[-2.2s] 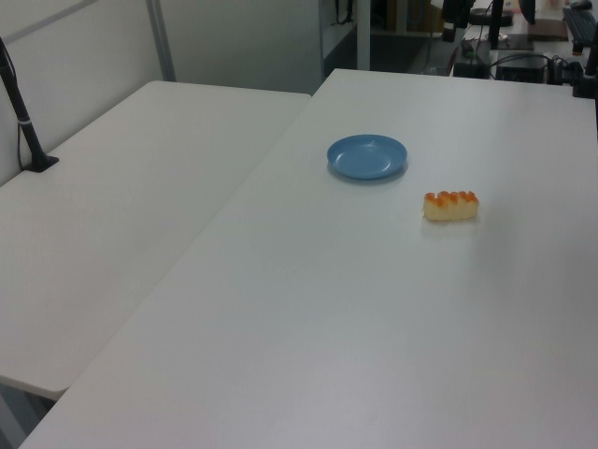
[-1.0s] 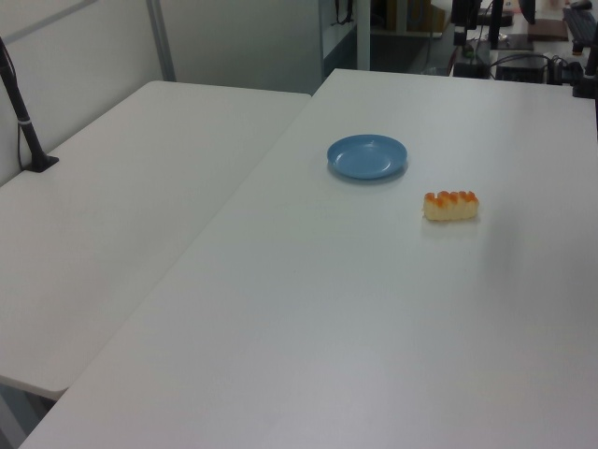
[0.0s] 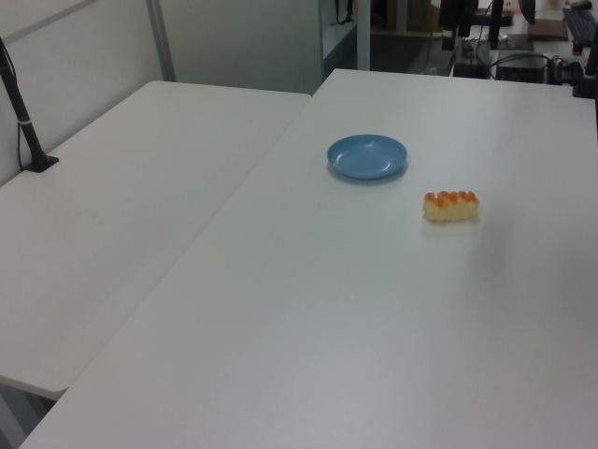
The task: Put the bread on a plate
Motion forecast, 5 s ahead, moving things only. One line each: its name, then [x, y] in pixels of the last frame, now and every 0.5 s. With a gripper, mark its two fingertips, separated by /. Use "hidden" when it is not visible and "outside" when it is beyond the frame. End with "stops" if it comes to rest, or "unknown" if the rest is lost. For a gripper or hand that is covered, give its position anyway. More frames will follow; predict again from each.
yellow bread with orange top: [450, 206] [450, 206] [450, 206] [450, 206] [450, 206] [450, 206] [450, 206] [450, 206] [449, 204] [446, 199] [430, 165]
gripper: [463, 37]/[448, 50] [462, 41]/[450, 54] [464, 46]/[454, 60] [474, 67]/[472, 82] [465, 121]/[468, 143] [461, 150]/[467, 175] [454, 171]/[461, 196] [453, 183]/[461, 208] [452, 193]/[456, 212] [451, 191]/[453, 207] [434, 160]/[434, 172]

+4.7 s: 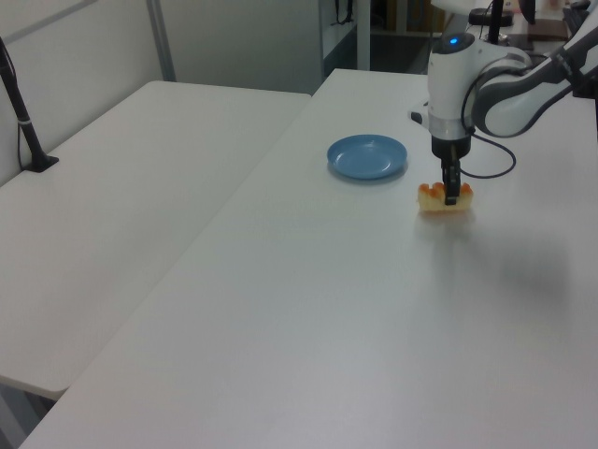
yellow bread with orange top: [445, 197] [421, 149] [387, 120] [370, 125] [369, 141] [362, 156] stops
gripper: [449, 190]/[451, 205] [428, 143]/[427, 155] [396, 116]/[390, 126] [379, 120]/[371, 129] [378, 141]/[369, 150] [380, 130]/[362, 146] [385, 96]/[365, 112] [437, 23]/[417, 37] [479, 13]/[463, 28] [470, 16]/[455, 32] [454, 24]/[438, 40]

